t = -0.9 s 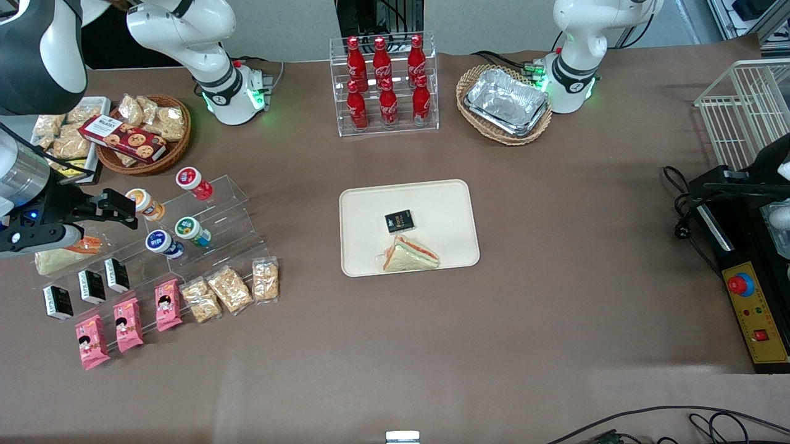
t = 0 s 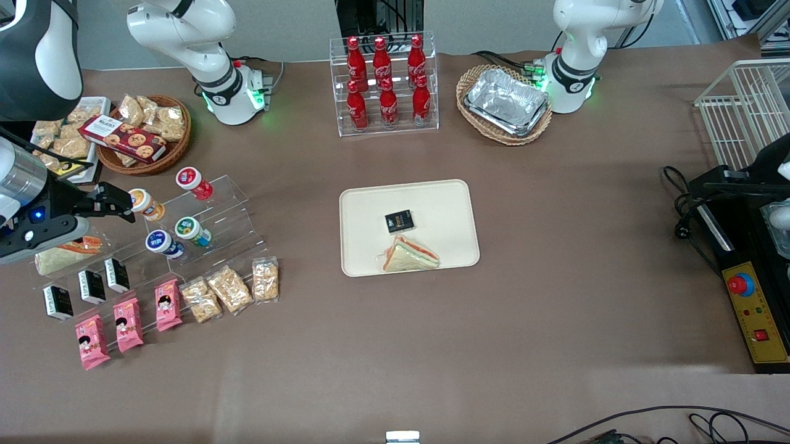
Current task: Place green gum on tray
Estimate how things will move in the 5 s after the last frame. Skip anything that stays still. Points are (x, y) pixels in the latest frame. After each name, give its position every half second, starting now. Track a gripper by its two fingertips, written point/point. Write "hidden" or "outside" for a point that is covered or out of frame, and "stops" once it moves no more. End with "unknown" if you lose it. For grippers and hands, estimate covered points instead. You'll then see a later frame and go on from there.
green gum bottle: (193, 231) (193, 231) (193, 231) (193, 231) (193, 231) (193, 231) (193, 231) (196, 232) (200, 224) (204, 207) (208, 191)
gripper: (85, 237)/(133, 219) (113, 232)/(155, 214) (137, 226)/(175, 210) (154, 230)/(190, 216) (163, 232)/(198, 220) (170, 233)/(204, 221) (175, 231)/(207, 222) (185, 231)/(206, 225) (177, 232)/(198, 226) (146, 214)/(172, 207) (176, 185)/(204, 182)

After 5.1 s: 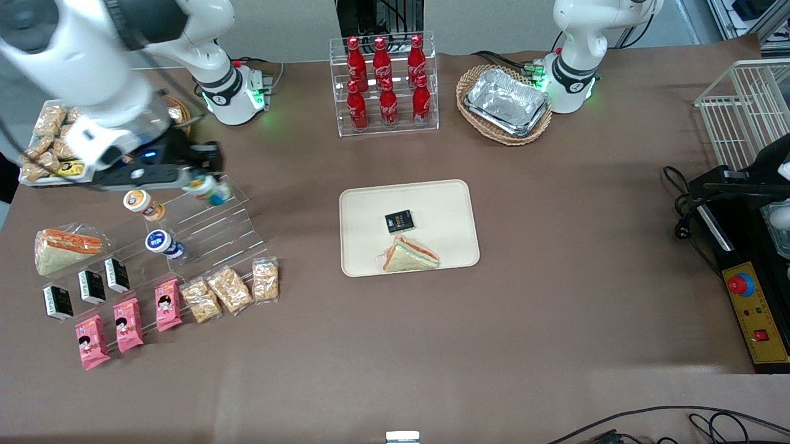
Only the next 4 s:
green gum bottle: (209, 189) (268, 193) (328, 196) (348, 205) (356, 214) stops
gripper: (190, 181)/(217, 179) (269, 171)/(294, 175) (321, 185)/(342, 191) (339, 202)/(358, 208) (349, 207)/(366, 214) (346, 204)/(373, 213) (346, 204)/(375, 214) (322, 196)/(358, 203) (286, 191)/(329, 194)

